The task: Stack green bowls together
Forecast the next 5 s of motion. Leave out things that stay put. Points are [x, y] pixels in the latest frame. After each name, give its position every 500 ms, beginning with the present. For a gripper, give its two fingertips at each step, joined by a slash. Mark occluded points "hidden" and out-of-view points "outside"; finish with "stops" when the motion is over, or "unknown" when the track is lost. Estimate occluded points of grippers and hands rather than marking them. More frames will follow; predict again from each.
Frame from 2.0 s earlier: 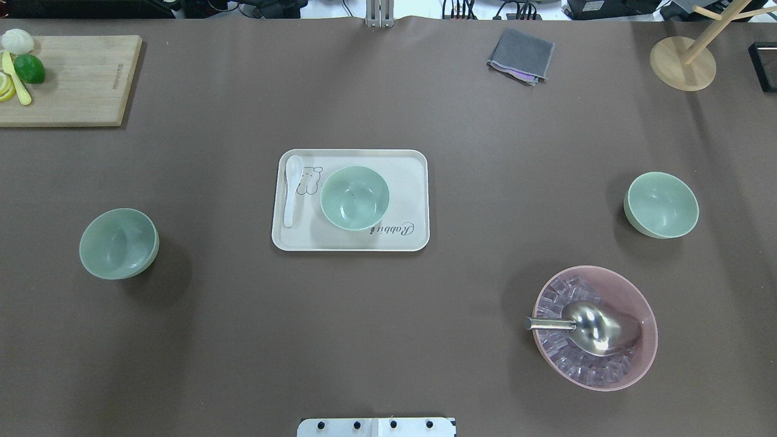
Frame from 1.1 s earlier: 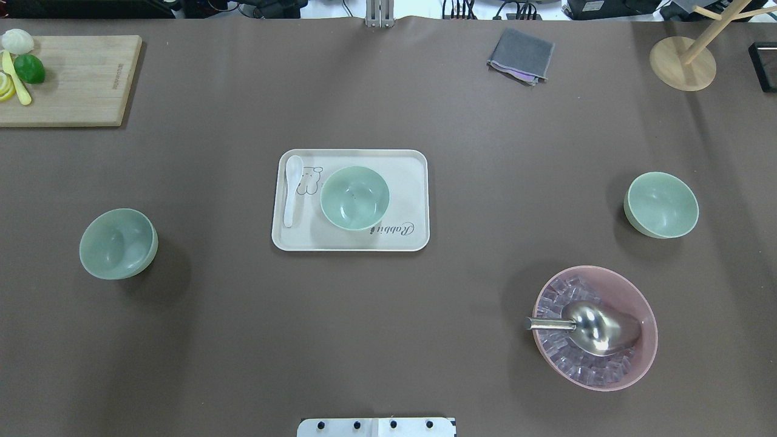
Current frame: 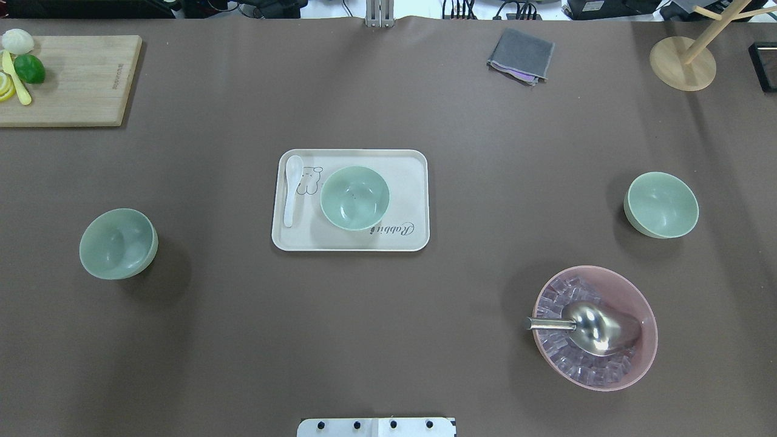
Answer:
green bowl: [662, 205] [662, 205] [662, 205] [662, 205] [662, 205] [662, 205] [662, 205] [662, 205] [661, 204] [655, 199] [616, 170]
robot's left gripper: outside outside outside outside outside/[6, 171] outside/[30, 177] outside/[48, 182] [7, 193]/[57, 191] [11, 198]/[61, 196] [46, 216]/[92, 215] [61, 231]/[102, 232]
robot's right gripper: outside outside outside [729, 151]/[774, 146] [687, 172]/[728, 167] [683, 185]/[722, 179] [680, 191]/[716, 186] [680, 196]/[707, 192] [688, 197]/[694, 196] [685, 194]/[687, 194] [649, 169]/[651, 168]

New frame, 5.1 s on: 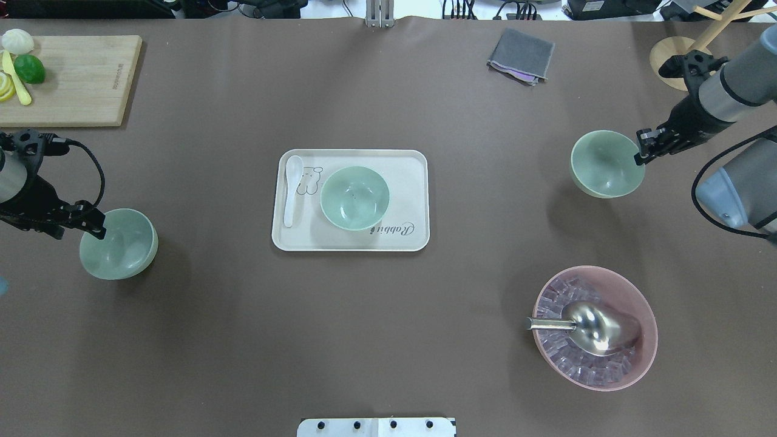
green bowl: [607, 164] [554, 148] [511, 149] [487, 154] [465, 153] [420, 163] [371, 173] [356, 178] [352, 184] [354, 192] [354, 195]
green bowl: [119, 244] [119, 244] [119, 244] [123, 244] [154, 235] [182, 222] [189, 209] [195, 200] [198, 194] [201, 192] [234, 185]
robot's left gripper: [62, 233]/[101, 234] [65, 238]/[100, 238] [72, 242]/[100, 242] [90, 245]/[92, 245] [129, 234]/[131, 234] [152, 225]/[153, 225] [152, 215]/[154, 215] [162, 206]/[164, 206] [161, 203]/[163, 203] [162, 203]/[163, 203] [192, 185]/[194, 185]
robot's right gripper: [638, 162]/[640, 161] [586, 149]/[588, 149] [541, 153]/[544, 153] [518, 158]/[520, 158] [491, 159]/[494, 160] [444, 174]/[446, 174] [407, 181]/[409, 181] [389, 184]/[391, 185] [385, 188]/[388, 189] [380, 190]/[388, 192] [379, 161]/[422, 174]

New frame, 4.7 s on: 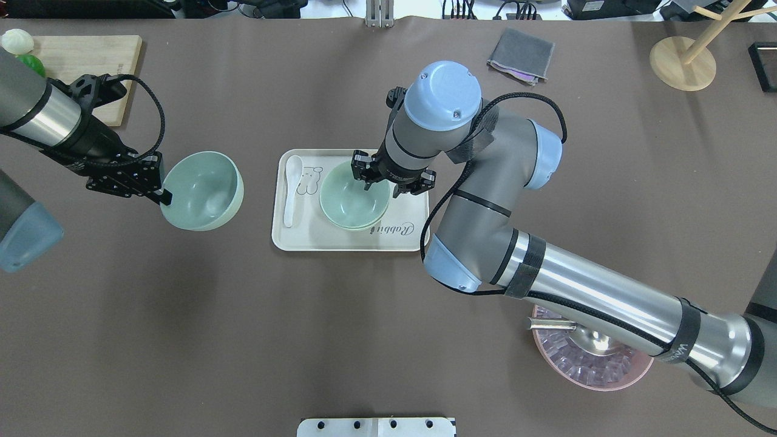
green bowl: [202, 191] [253, 181] [304, 172] [340, 173] [349, 181] [353, 183] stops
robot's left gripper: [167, 201]/[169, 200] [216, 174]/[218, 173] [279, 177]/[281, 176] [307, 186]/[309, 185] [313, 195]/[315, 194] [317, 194]/[319, 194] [320, 193]/[322, 193] [304, 194]/[331, 187] [238, 181]/[284, 167] [112, 176]/[162, 174] outside
robot's right gripper: [372, 185]/[395, 191] [404, 145]/[450, 160] [491, 119]/[535, 132] [525, 116]/[570, 126] [535, 114]/[579, 124] [573, 114]/[617, 122] [609, 117]/[652, 122] [615, 115]/[659, 120] [644, 115]/[688, 119] [722, 126]/[767, 124] outside

